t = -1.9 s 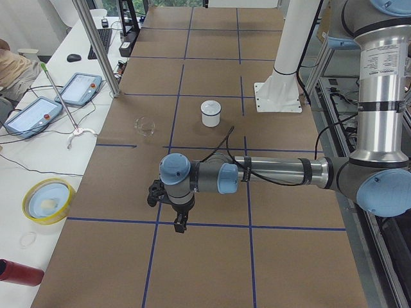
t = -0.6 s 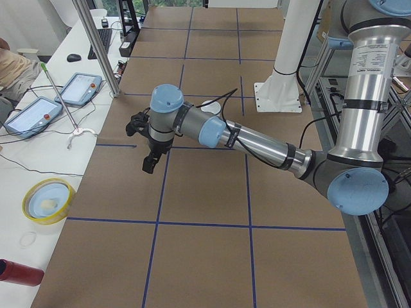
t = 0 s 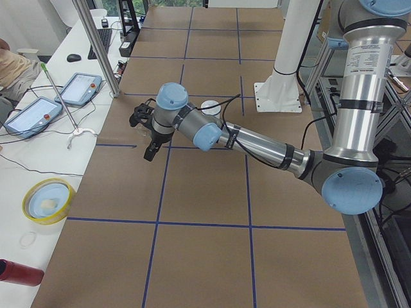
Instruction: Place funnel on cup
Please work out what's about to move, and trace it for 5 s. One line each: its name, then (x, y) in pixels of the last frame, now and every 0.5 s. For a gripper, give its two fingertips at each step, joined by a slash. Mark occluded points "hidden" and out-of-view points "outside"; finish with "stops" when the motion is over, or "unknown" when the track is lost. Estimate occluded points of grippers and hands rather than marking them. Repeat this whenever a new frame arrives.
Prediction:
white round lid: (211, 107) (211, 107) (211, 107) (211, 107) (211, 107) (211, 107) (211, 107) (211, 107) (210, 100) (212, 101) (216, 115)
robot's left gripper: (150, 159)/(162, 142) (176, 127)/(181, 110) (195, 107)/(196, 93) (204, 106)/(203, 95) (207, 108)/(206, 97) (210, 108)/(209, 97) (210, 108)/(209, 98) (210, 106)/(210, 102) (209, 99)/(209, 94) (213, 105)/(214, 100) (217, 129)/(218, 124)

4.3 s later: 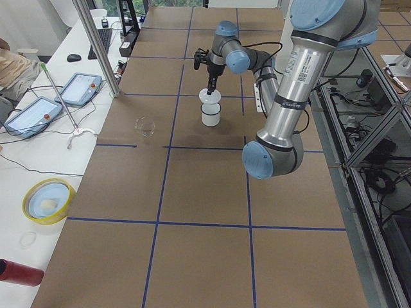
white round lid: (210, 96) (215, 110) (219, 124) (224, 138) stops
robot's left gripper: (209, 96)/(210, 91) (215, 121)/(216, 116) (221, 134)/(222, 129) (223, 138)/(224, 133) (224, 140)/(224, 135) (223, 140)/(224, 132) (214, 134)/(216, 120) (193, 115)/(190, 99) (173, 110)/(165, 95) (154, 118)/(144, 104) (147, 125)/(137, 112)

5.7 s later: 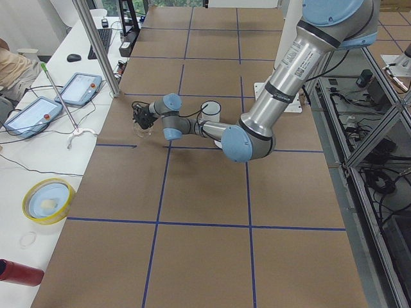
clear glass funnel: (144, 127) (147, 109) (150, 91) (170, 87) (195, 87) (206, 94) (209, 99) (209, 103) stops
robot's left gripper: (137, 122)/(135, 119) (133, 113)/(133, 113) (141, 83)/(140, 83) (165, 72)/(165, 72) (192, 77)/(191, 77) (204, 88)/(204, 88) (206, 95)/(206, 94) (205, 99)/(205, 99) (208, 101)/(208, 100) (210, 97)/(207, 88) (190, 99)/(191, 86)

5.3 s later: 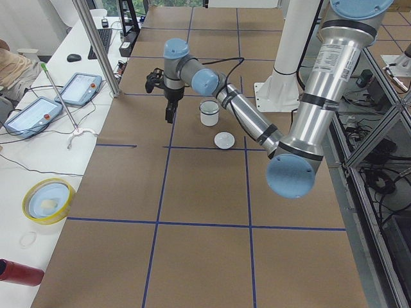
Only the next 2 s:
robot's left gripper: (171, 123)/(176, 108) (161, 192)/(169, 172) (175, 216)/(180, 194) stops

